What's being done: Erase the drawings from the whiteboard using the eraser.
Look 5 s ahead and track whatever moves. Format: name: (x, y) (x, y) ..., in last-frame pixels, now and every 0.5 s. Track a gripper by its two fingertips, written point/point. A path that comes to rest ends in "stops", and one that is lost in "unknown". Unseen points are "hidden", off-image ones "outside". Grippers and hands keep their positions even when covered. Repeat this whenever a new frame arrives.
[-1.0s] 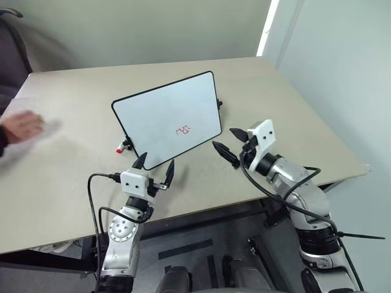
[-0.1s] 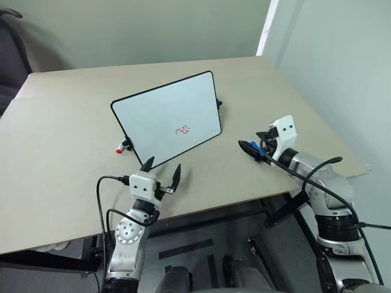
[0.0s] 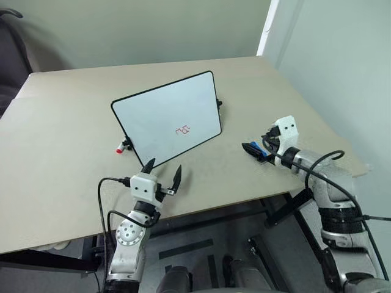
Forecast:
blue eraser: (257, 150) (257, 149) (245, 141) (218, 131) (196, 132) (189, 134) (191, 137) (193, 140) (185, 121) (188, 141) (181, 129)
left gripper: (155, 158)/(181, 165) (154, 159)/(180, 166) (153, 158)/(179, 165) (151, 157)/(177, 164) (147, 159)/(175, 165) (146, 160)/(173, 166) stops
right gripper: (241, 143)/(261, 136) (249, 153)/(262, 143) (242, 145)/(249, 138) (215, 135)/(222, 128) (193, 136)/(200, 129) (186, 139)/(192, 131) (188, 142)/(194, 134) (190, 145)/(196, 137) (183, 125)/(189, 118) (185, 145)/(191, 138) (178, 134)/(185, 126)

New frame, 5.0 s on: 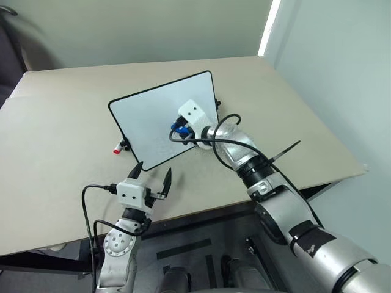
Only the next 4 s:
blue eraser: (181, 129) (183, 138) (180, 130) (185, 137) (195, 128) (177, 133) (185, 129) (190, 128) (224, 114)
right gripper: (178, 134)/(185, 126) (180, 143)/(186, 135) (178, 135)/(184, 127) (182, 141)/(188, 134) (192, 133)/(198, 125) (175, 137)/(181, 130) (183, 134)/(189, 126) (187, 132)/(193, 125) (221, 119)/(228, 112)

